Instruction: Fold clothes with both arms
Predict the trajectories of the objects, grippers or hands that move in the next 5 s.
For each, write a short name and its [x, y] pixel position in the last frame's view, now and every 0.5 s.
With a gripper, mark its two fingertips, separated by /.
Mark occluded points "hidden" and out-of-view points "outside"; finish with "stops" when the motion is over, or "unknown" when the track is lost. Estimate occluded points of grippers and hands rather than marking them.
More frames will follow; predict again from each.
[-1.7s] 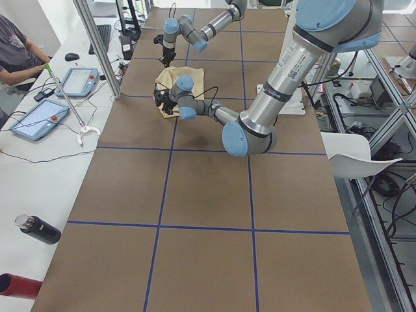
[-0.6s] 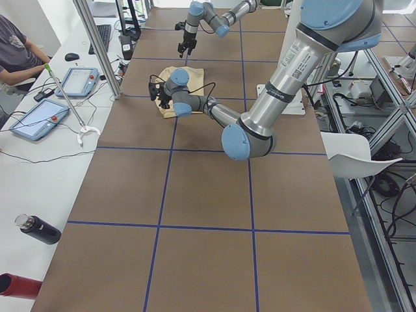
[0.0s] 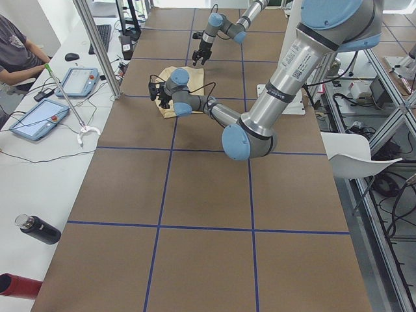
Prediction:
pale yellow shirt: [181, 90] [181, 90] [181, 90] [185, 88] [196, 84] [215, 80] [224, 80] stops
robot's left gripper: [161, 106]/[160, 100] [161, 105]/[160, 100] [161, 105]/[160, 100] [161, 106]/[160, 100] [161, 102]/[160, 96] [173, 92]/[172, 85] [191, 93]/[189, 84] [216, 102]/[213, 93] [222, 104]/[219, 97] [220, 105]/[218, 99] [219, 106]/[217, 101]
robot's right gripper: [194, 65]/[202, 65] [196, 69]/[203, 68] [197, 70]/[203, 69] [203, 68]/[203, 68] [221, 60]/[221, 60] [250, 66]/[250, 65] [256, 63]/[259, 61] [234, 50]/[243, 48] [218, 50]/[227, 49] [216, 52]/[225, 50] [216, 53]/[224, 51]

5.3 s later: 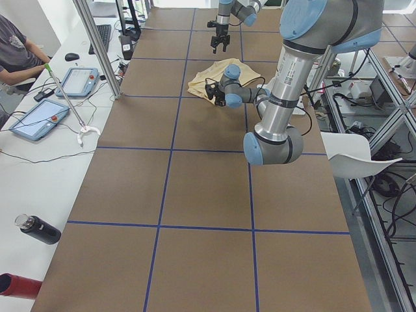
pale yellow shirt: [223, 81] [214, 86] [209, 89] [204, 92] [201, 94] stops
robot's left gripper: [216, 104]/[215, 103] [190, 103]/[190, 103] [160, 100]/[160, 99] [168, 104]/[168, 96] [176, 102]/[176, 94] [176, 102]/[176, 94] [176, 102]/[176, 94] stops
robot's right gripper: [215, 54]/[224, 52] [214, 55]/[223, 53] [210, 58]/[219, 57] [211, 68]/[219, 65] [227, 84]/[233, 80] [230, 86]/[237, 81] [229, 84]/[236, 81] [229, 85]/[238, 82] [231, 85]/[239, 82] [234, 84]/[234, 84] [234, 81]/[234, 81]

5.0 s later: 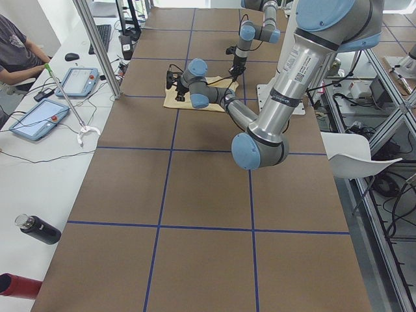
pale yellow shirt: [201, 93] [204, 91] [205, 91] [205, 91] [205, 91] [205, 91] [205, 91] [207, 91] stops
robot's left gripper: [177, 99]/[177, 91] [203, 97]/[201, 89] [226, 105]/[223, 97] [235, 107]/[232, 100] [239, 108]/[236, 102] [240, 108]/[237, 103] [238, 105]/[238, 105] [241, 97]/[241, 96] [253, 84]/[253, 84] [247, 80]/[247, 80] [224, 86]/[224, 86]
robot's right gripper: [234, 81]/[234, 81] [237, 77]/[237, 76] [238, 76]/[238, 76] [238, 76]/[239, 76] [239, 76]/[239, 76] [239, 76]/[239, 76] [239, 76]/[239, 76] [239, 75]/[239, 75] [243, 70]/[243, 70] [235, 65]/[235, 65] [212, 67]/[212, 67]

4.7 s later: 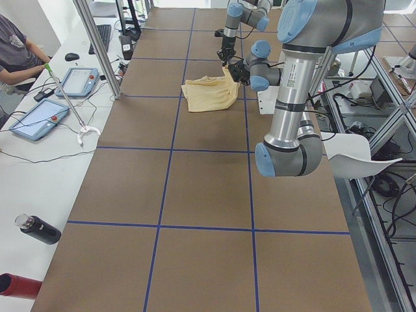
pale yellow shirt: [211, 92] [207, 94] [203, 96] [199, 93] stops
robot's left gripper: [238, 81]/[238, 81] [214, 89]/[214, 89] [193, 98]/[193, 98] [176, 110]/[175, 106] [171, 111]/[170, 104] [171, 117]/[172, 110] [157, 138]/[162, 131] [146, 176]/[153, 167] [144, 190]/[155, 174] [143, 193]/[156, 173] [146, 193]/[159, 173]
robot's right gripper: [224, 66]/[225, 66] [205, 69]/[206, 69] [192, 75]/[193, 75] [173, 77]/[177, 76] [161, 62]/[171, 59] [163, 38]/[170, 32] [174, 5]/outside outside [197, 1]/outside [198, 6]/[198, 1] [197, 7]/[197, 2]

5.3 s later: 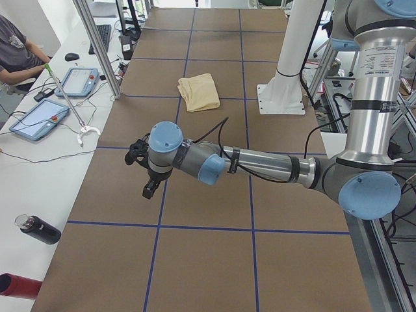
robot's left gripper: [150, 194]/[163, 175] [149, 191]/[162, 172] [148, 183]/[161, 164] [150, 172]/[164, 153] stops

